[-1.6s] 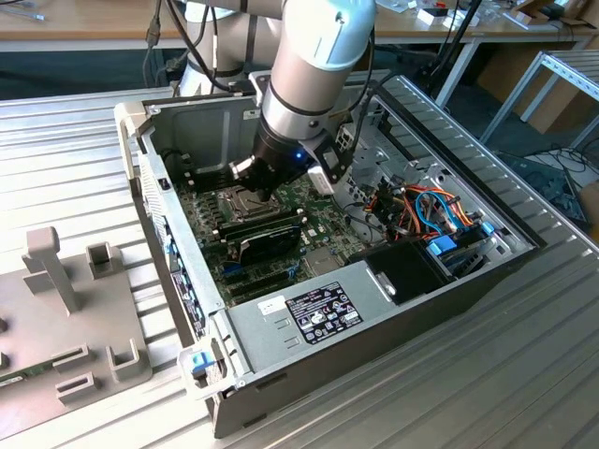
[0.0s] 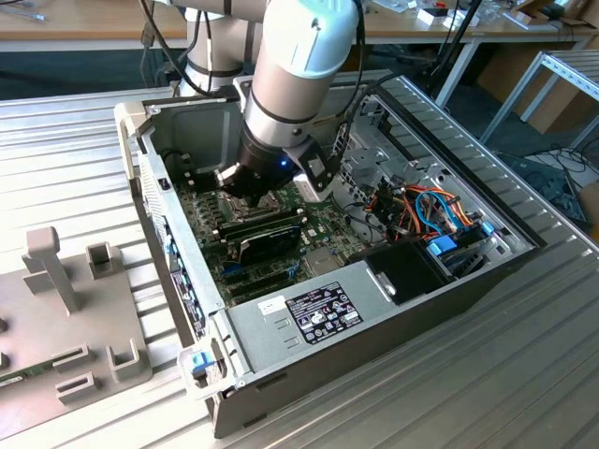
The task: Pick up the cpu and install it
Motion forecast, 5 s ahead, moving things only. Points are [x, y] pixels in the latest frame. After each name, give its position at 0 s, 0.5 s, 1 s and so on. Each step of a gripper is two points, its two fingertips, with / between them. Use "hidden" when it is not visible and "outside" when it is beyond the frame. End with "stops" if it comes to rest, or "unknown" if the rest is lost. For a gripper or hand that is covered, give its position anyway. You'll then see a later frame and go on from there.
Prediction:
gripper: [252, 201]/[251, 201] [247, 205]/[247, 205] [246, 207]/[246, 207] [244, 209]/[244, 209] [242, 212]/[242, 212] [242, 212]/[242, 212] [241, 214]/[240, 214] stops

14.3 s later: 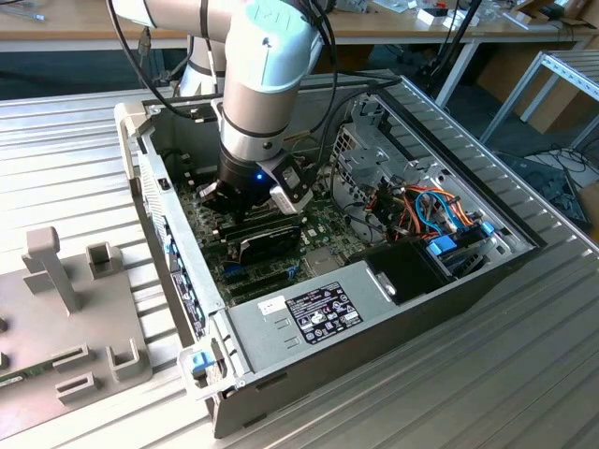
gripper: [239, 216]/[238, 216] [238, 216]/[238, 216] [239, 214]/[238, 214] [239, 211]/[238, 211] [238, 207]/[238, 207] [239, 205]/[238, 206] [239, 203]/[239, 203] [239, 201]/[239, 201] [238, 198]/[237, 198] [239, 194]/[239, 195] [255, 190]/[255, 190]

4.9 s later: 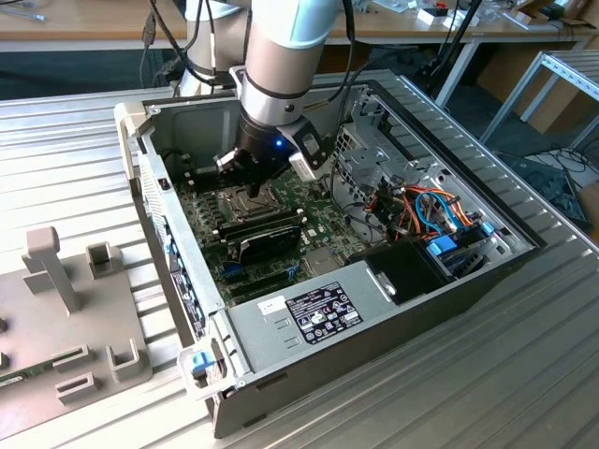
gripper: [253, 191]/[252, 191] [258, 188]/[258, 188] [259, 187]/[258, 187] [261, 191]/[261, 191] [263, 191]/[262, 191] [265, 193]/[264, 193] [265, 194]/[265, 194] [263, 197]/[262, 197] [260, 199]/[260, 199] [257, 202]/[256, 202] [251, 204]/[251, 205]

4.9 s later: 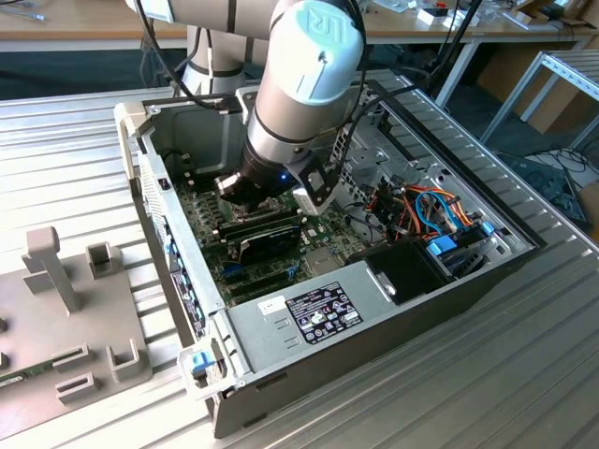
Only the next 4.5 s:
gripper: [253, 204]/[253, 204] [247, 207]/[247, 207] [243, 209]/[243, 209] [240, 210]/[240, 210] [239, 211]/[239, 211] [239, 211]/[239, 211] [238, 213]/[238, 213] stops

